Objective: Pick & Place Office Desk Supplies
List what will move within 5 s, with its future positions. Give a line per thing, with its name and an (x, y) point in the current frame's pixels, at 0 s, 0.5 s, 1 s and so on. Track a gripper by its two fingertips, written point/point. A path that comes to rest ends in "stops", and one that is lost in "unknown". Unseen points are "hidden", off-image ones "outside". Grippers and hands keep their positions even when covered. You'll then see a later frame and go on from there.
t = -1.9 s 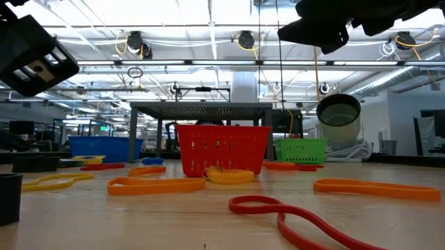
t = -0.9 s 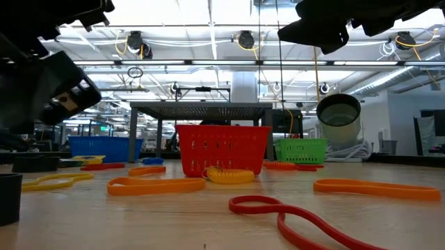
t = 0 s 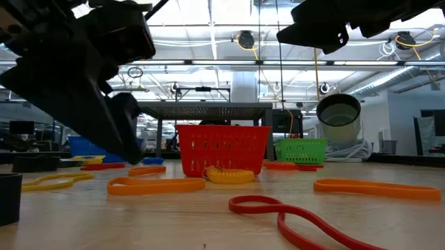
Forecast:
orange rubber band: (156, 185) (156, 185) (156, 185) (155, 185) (154, 184) (155, 164) (167, 66) (174, 12) (165, 25) (136, 36) (114, 62)
robot's left gripper: (141, 160)/(119, 146) (147, 168)/(125, 157) (145, 174)/(123, 169) (141, 180)/(120, 179) (132, 192)/(122, 191) (151, 142)/(151, 142) (173, 1)/(172, 0) outside (172, 11)/(172, 10) (127, 25)/(127, 25) (110, 58)/(110, 58)
robot's right gripper: (288, 26)/(277, 45) (290, 32)/(279, 50) (290, 32)/(279, 50) (290, 33)/(279, 50) (290, 33)/(279, 51) (290, 33)/(279, 51) (290, 33)/(279, 51) (289, 29)/(278, 48) (288, 25)/(277, 45) (273, 24)/(266, 40) (260, 34)/(255, 50)

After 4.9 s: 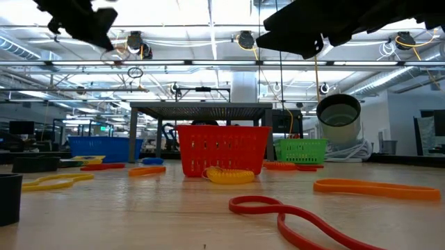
orange rubber band: (115, 57) (107, 81) hidden hidden hidden hidden hidden hidden hidden hidden hidden
robot's left gripper: (113, 52)/(113, 52) (105, 76)/(105, 76) (108, 100)/(109, 100) (115, 105)/(121, 106) (129, 85)/(132, 81) (134, 41)/(128, 29) (106, 84)/(90, 73) (61, 68)/(26, 46) (132, 75)/(118, 66) (151, 113)/(151, 116) (155, 126)/(158, 129)
robot's right gripper: (261, 33)/(256, 49) (261, 33)/(255, 49) (262, 35)/(256, 51) (262, 37)/(257, 53) (263, 38)/(257, 53) (266, 34)/(257, 51) (267, 36)/(258, 52) (267, 36)/(258, 52) (268, 39)/(259, 55) stops

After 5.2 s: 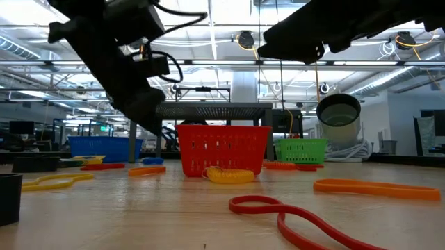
blue coil keychain: (152, 161) (152, 161) (152, 161) (152, 161) (152, 161) (152, 161) (152, 161) (153, 161) (155, 157) (161, 133) (167, 110)
robot's left gripper: (157, 132)/(163, 135) (159, 142)/(169, 142) (156, 158)/(168, 157) (157, 154)/(168, 154) (157, 153)/(167, 154) (156, 155)/(166, 156) (156, 156)/(167, 157) (156, 162)/(167, 163) (158, 166)/(164, 166) (166, 162)/(167, 162) (178, 96)/(179, 95)
robot's right gripper: (261, 46)/(258, 59) (274, 84)/(276, 88) (279, 72)/(276, 75) (284, 75)/(277, 76) (284, 78)/(277, 78) (287, 90)/(280, 89) (285, 85)/(280, 89) stops

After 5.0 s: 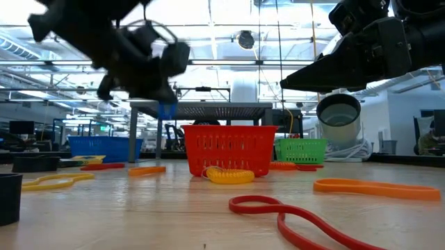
blue coil keychain: (167, 110) (182, 81) (197, 53) (209, 58) (207, 59) (215, 166) stops
robot's left gripper: (178, 96)/(179, 95) (180, 32)/(181, 31) (206, 35)/(207, 34) (217, 48)/(218, 47) (213, 50)/(213, 46) (214, 56)/(213, 44) (208, 30)/(196, 11) (89, 63)/(53, 31) outside outside outside
robot's right gripper: (286, 87)/(281, 90) (286, 84)/(280, 88) (277, 94)/(275, 93) (264, 72)/(268, 79) (263, 54)/(266, 69) (263, 52)/(267, 70) (272, 34)/(267, 52) (303, 13)/(285, 41) (315, 7)/(295, 38) (312, 22)/(294, 49) (312, 21)/(294, 49)

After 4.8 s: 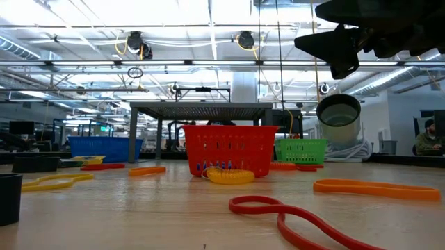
purple coil keychain: hidden hidden hidden hidden hidden hidden hidden hidden (195, 8) (219, 67) (222, 69)
robot's left gripper: outside outside outside outside outside outside outside outside (190, 7)/(190, 7) (209, 60)/(209, 60) (212, 59)/(213, 56)

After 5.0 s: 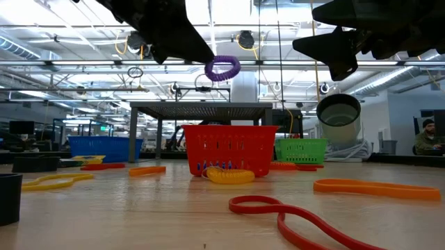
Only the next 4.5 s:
purple coil keychain: (222, 69) (224, 66) (221, 148) (224, 160) stops
orange coil keychain: (280, 166) (280, 166) (280, 166) (280, 166) (280, 166) (280, 166) (280, 166) (280, 166) (281, 166) (285, 145)
robot's left gripper: (212, 59)/(213, 56) (215, 55)/(215, 52) (215, 55)/(216, 48) (214, 55)/(216, 45) (215, 53)/(216, 43) (215, 50)/(216, 39) (215, 49)/(216, 39) (215, 49)/(216, 39) (215, 49)/(216, 39) (214, 47)/(214, 35)
robot's right gripper: (308, 24)/(292, 51) (308, 24)/(292, 51) (308, 25)/(292, 52) (295, 3)/(287, 23) (296, 76)/(296, 82) (298, 128)/(297, 125) (293, 150)/(294, 146) (292, 157)/(292, 152) (283, 178)/(284, 173) (287, 160)/(287, 160)

